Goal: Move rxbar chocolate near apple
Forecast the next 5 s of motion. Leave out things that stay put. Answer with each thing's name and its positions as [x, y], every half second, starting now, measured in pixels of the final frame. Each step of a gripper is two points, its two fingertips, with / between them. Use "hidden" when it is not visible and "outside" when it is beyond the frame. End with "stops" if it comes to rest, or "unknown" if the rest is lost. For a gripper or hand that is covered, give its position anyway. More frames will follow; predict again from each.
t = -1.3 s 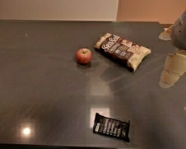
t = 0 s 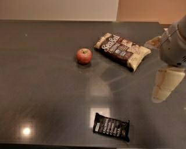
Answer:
black RXBAR chocolate bar: [111, 127] [111, 127] [111, 127] [111, 127] [111, 127] [111, 127] [112, 130] [113, 127] [108, 108] [102, 86] [99, 74]
robot gripper: [145, 45]/[155, 101] [127, 69]/[143, 122] [116, 84]/[137, 137] [112, 94]/[135, 146] [111, 103]/[132, 146] [112, 112]/[127, 142] [115, 118]/[126, 138] [116, 116]/[126, 134] [112, 97]/[119, 113] [107, 77]/[111, 90] [104, 67]/[107, 78]

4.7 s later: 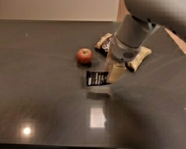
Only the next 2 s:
black RXBAR chocolate bar: [99, 78] [98, 72] [97, 65] [97, 66] [99, 67]
robot gripper: [105, 70]/[108, 82] [103, 65]/[106, 75] [101, 60]/[104, 69] [101, 59]/[103, 68] [102, 55]/[103, 68]

